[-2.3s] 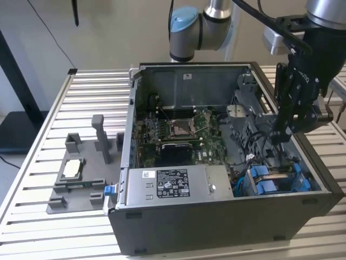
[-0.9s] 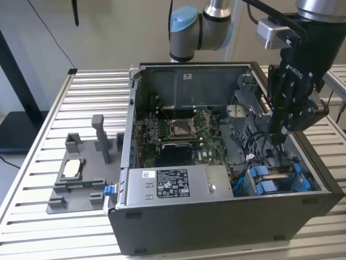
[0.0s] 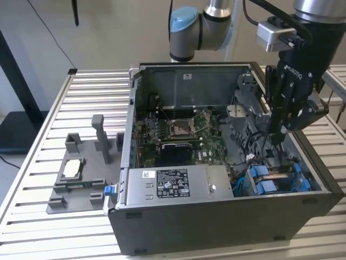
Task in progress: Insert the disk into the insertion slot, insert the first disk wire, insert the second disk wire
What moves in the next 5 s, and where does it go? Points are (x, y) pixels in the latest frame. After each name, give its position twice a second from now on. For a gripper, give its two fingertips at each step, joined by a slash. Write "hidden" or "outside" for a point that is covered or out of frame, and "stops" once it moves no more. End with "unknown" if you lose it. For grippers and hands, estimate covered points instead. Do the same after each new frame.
black Robotiq gripper: (271, 142)/(277, 143) (272, 143)/(276, 144) (272, 145)/(275, 146) (272, 147)/(275, 149) (272, 149)/(275, 151) (271, 151)/(274, 153) (271, 154)/(274, 156) stops

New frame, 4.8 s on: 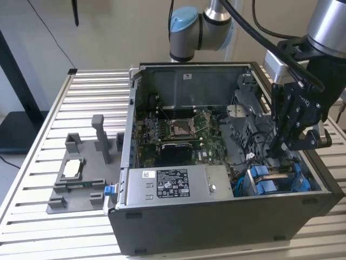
black Robotiq gripper: (270, 155)/(274, 157) (270, 156)/(273, 157) (271, 157)/(274, 159) (273, 159)/(276, 161) (274, 161)/(277, 163) (275, 163)/(278, 165) (275, 165)/(278, 166) stops

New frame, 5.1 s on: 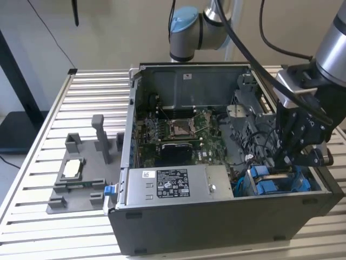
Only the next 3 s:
black Robotiq gripper: (276, 167)/(279, 168) (275, 167)/(278, 169) (273, 166)/(280, 172) (270, 162)/(286, 178) (272, 157)/(288, 173) (275, 151)/(288, 165) (277, 146)/(288, 157)

